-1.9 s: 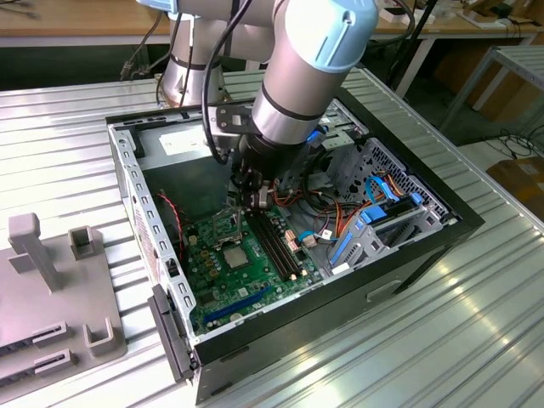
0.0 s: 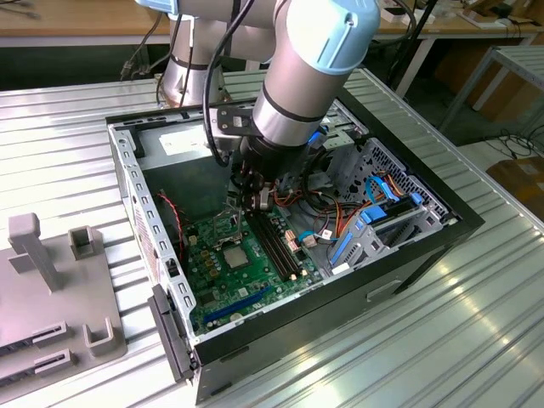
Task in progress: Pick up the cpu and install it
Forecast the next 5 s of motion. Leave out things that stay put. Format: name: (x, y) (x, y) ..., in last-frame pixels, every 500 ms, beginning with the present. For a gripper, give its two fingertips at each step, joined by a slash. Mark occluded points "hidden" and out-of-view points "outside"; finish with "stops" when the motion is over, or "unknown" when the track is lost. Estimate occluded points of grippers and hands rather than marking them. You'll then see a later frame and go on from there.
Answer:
metal CPU socket load plate: (227, 226) (227, 226) (228, 227) (228, 227) (228, 228) (228, 229) (229, 230) (229, 231) (230, 232) (232, 244) (235, 257)
gripper: (243, 205)/(243, 205) (243, 205)/(243, 206) (244, 206)/(244, 207) (245, 208)/(245, 208) (246, 209)/(246, 209) (247, 211)/(247, 211) (247, 212)/(247, 213) (248, 213)/(248, 213) (249, 215)/(249, 215) stops

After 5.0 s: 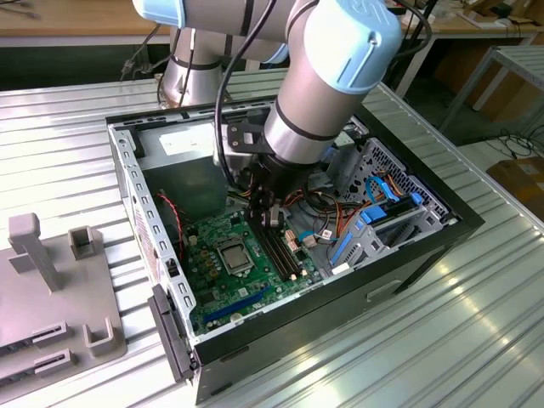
gripper: (251, 218)/(251, 219) (251, 219)/(251, 219) (251, 219)/(251, 220) (249, 220)/(249, 220) (246, 221)/(246, 222) (241, 223)/(241, 223) (241, 224)/(241, 224) (241, 224)/(241, 224) (241, 224)/(241, 224) (255, 220)/(255, 221) (262, 218)/(262, 219)

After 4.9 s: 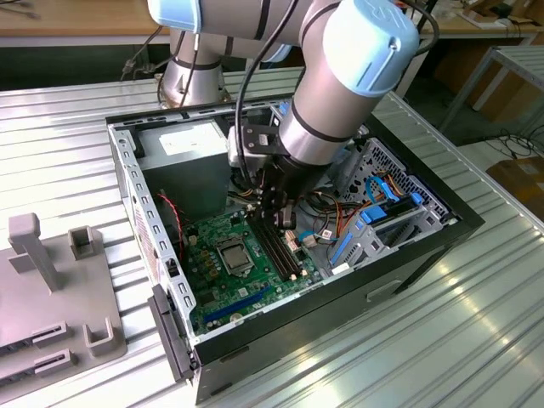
gripper: (261, 219)/(262, 219) (262, 218)/(262, 219) (262, 218)/(262, 219) (262, 218)/(262, 218) (263, 216)/(263, 217) (262, 214)/(263, 214) (258, 209)/(258, 209) (253, 207)/(253, 207) (253, 206)/(253, 207) (250, 207)/(250, 207) (247, 208)/(247, 208)

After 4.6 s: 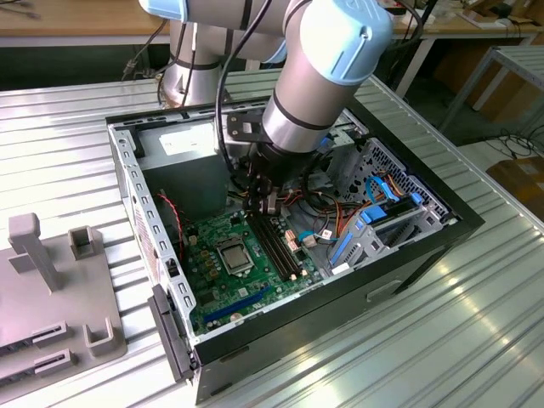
gripper: (249, 207)/(249, 208) (246, 208)/(246, 209) (245, 209)/(245, 209) (247, 213)/(247, 213) (247, 216)/(247, 216) (246, 217)/(246, 217) stops

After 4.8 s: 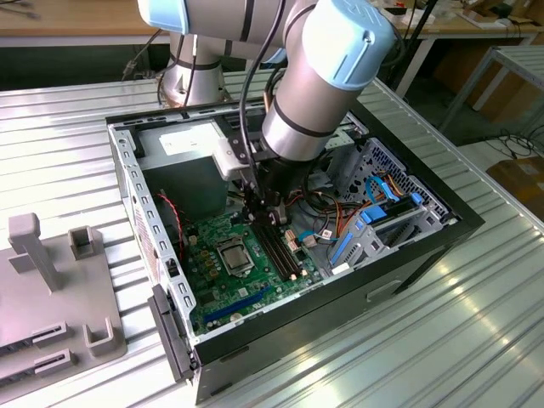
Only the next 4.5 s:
thin metal socket lever: (245, 229) (245, 229) (245, 230) (246, 231) (246, 233) (247, 234) (247, 236) (248, 238) stops
gripper: (247, 220)/(247, 221) (248, 223)/(248, 223) (249, 226)/(249, 226) (251, 229)/(251, 229) (252, 232)/(253, 233) (254, 235)/(254, 235) (255, 238)/(255, 238) (255, 240)/(256, 241) (256, 243)/(256, 243) (257, 245)/(257, 246)

